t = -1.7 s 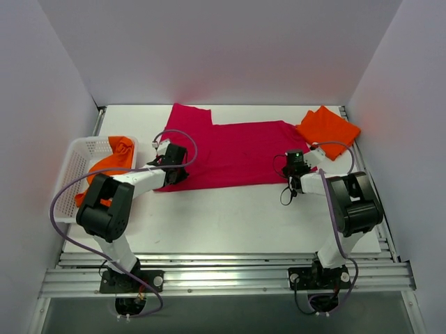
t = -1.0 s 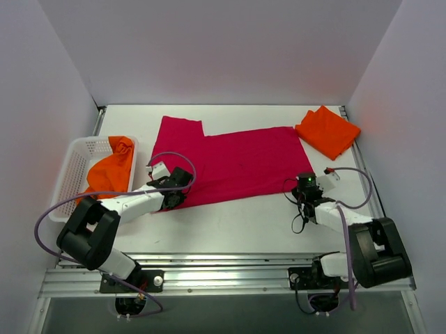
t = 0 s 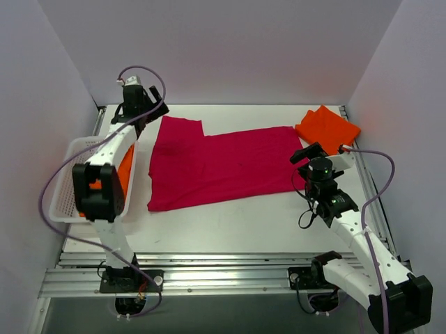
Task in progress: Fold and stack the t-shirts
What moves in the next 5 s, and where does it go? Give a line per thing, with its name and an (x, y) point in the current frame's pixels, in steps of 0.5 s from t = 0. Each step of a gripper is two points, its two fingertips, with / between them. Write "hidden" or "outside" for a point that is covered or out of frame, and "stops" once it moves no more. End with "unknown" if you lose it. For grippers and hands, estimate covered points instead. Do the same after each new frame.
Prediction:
left gripper: (154, 87)/(168, 111) (153, 89)/(168, 109) (159, 92)/(173, 112) (166, 105)/(172, 117) (171, 117)/(170, 120) stops
right gripper: (291, 161)/(301, 174) (288, 167)/(298, 179) (290, 166)/(301, 179) (291, 166)/(301, 178) (287, 150)/(297, 162) (281, 122)/(290, 132) (276, 120)/(287, 130) (269, 116)/(279, 126) (269, 117)/(279, 126) (277, 121)/(286, 129) (281, 121)/(287, 128)

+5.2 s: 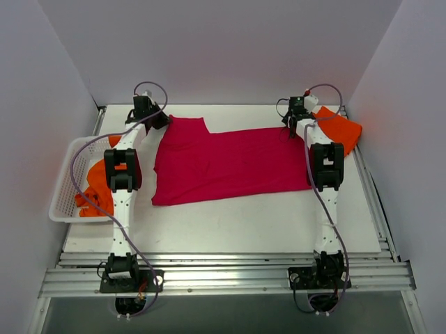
crimson t-shirt: (229, 164) (227, 163) (226, 162) (225, 162) (226, 162) (228, 163) (230, 166) (231, 171) (232, 173) (234, 175) (236, 175)
left gripper: (171, 119)/(169, 122) (169, 120)/(167, 122) (169, 120)/(167, 122) (169, 120)/(167, 122) (169, 118)/(168, 121) (171, 116)/(169, 119) (169, 127)/(168, 130) (167, 140)/(166, 142) (171, 153)/(170, 156) (168, 160)/(167, 163) (172, 168)/(174, 178)
right gripper: (283, 121)/(288, 128) (283, 122)/(286, 125) (280, 122)/(283, 125) (278, 123)/(281, 126) (278, 125)/(281, 128) (282, 127)/(285, 129) (287, 135)/(290, 138) (289, 144)/(292, 147) (290, 149)/(293, 152) (292, 154)/(295, 156) (289, 158)/(293, 162)

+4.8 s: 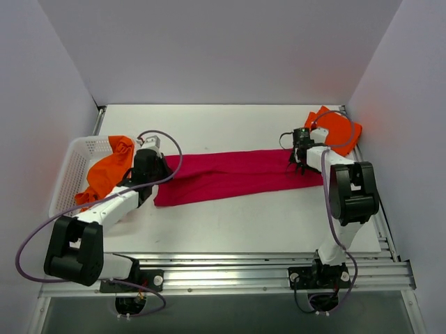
left gripper: (173, 173)/(171, 177) (169, 159)/(179, 180) (167, 156)/(178, 178) (164, 158)/(175, 179) (161, 159)/(174, 178) (160, 158)/(174, 178) (160, 158)/(174, 178) (160, 159)/(174, 178) (162, 156)/(175, 176) (173, 151)/(183, 171) (174, 149)/(185, 168)
right gripper: (291, 159)/(293, 161) (286, 157)/(293, 163) (231, 148)/(244, 155) (192, 148)/(205, 163) (179, 157)/(189, 169) (187, 167)/(191, 170) (192, 170)/(195, 172) (197, 169)/(200, 171) (189, 177)/(192, 179) (183, 180)/(185, 183) (187, 180)/(189, 183)

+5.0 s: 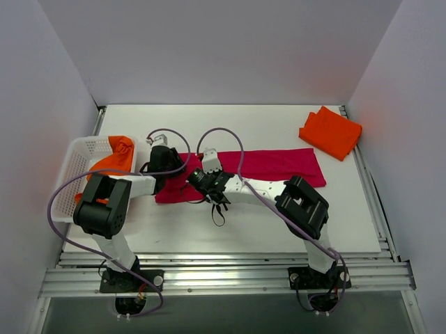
left gripper: (174, 149)/(185, 168) (176, 155)/(186, 174) (166, 160)/(175, 176) (168, 163)/(176, 177) (171, 172)/(174, 179) (171, 169)/(173, 173) (171, 173)/(172, 177) (175, 187)/(175, 191) (180, 186)/(180, 190) (187, 185)/(185, 189) (188, 162)/(186, 166)
right gripper: (187, 180)/(189, 183) (188, 180)/(190, 183) (193, 181)/(195, 184) (192, 180)/(194, 183) (192, 180)/(194, 183) (192, 180)/(194, 183) (192, 180)/(194, 183) (192, 180)/(194, 183) (203, 173)/(206, 175) (229, 162)/(232, 164) (236, 168)/(239, 170)

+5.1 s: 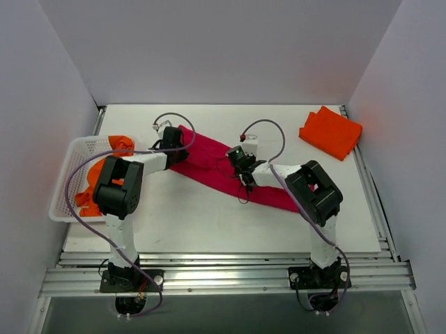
crimson t-shirt: (240, 175) (191, 197) (190, 195) (199, 195) (199, 195) (197, 193) (206, 178) (211, 171) stops
left gripper: (188, 153)/(186, 157) (196, 130)/(193, 133) (196, 118)/(196, 124) (185, 83)/(198, 103) (166, 113)/(184, 130) (156, 142)/(176, 155) (157, 148)/(176, 161) (160, 148)/(176, 162) (161, 164)/(177, 179) (161, 189)/(179, 203) (170, 201)/(187, 216)
right gripper: (236, 172)/(238, 174) (190, 197)/(193, 199) (192, 195)/(195, 198) (198, 185)/(201, 188) (215, 150)/(220, 153) (209, 146)/(213, 148) (222, 132)/(225, 135) (218, 129)/(228, 133) (218, 162)/(226, 170) (220, 214)/(221, 226) (221, 223)/(218, 236)

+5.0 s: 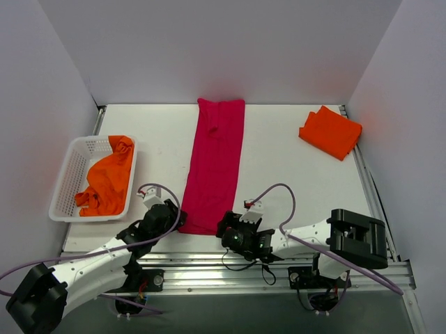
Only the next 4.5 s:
crimson t-shirt: (213, 168) (214, 169) (218, 172) (222, 176) (223, 176) (224, 177) (223, 177) (222, 159) (221, 157) (221, 154)
left gripper: (169, 200)/(187, 216) (186, 222)/(186, 227) (187, 229)/(186, 232) (194, 232)/(193, 236) (205, 233)/(204, 236) (207, 237)/(206, 241) (205, 232)/(204, 236) (202, 199)/(202, 203) (204, 176)/(204, 180) (204, 133)/(214, 148)
right gripper: (221, 223)/(218, 236) (223, 227)/(222, 232) (237, 229)/(236, 233) (248, 229)/(246, 233) (249, 230)/(248, 234) (251, 231)/(250, 235) (249, 228)/(248, 233) (251, 188)/(249, 193) (234, 172)/(235, 176) (228, 140)/(230, 152)

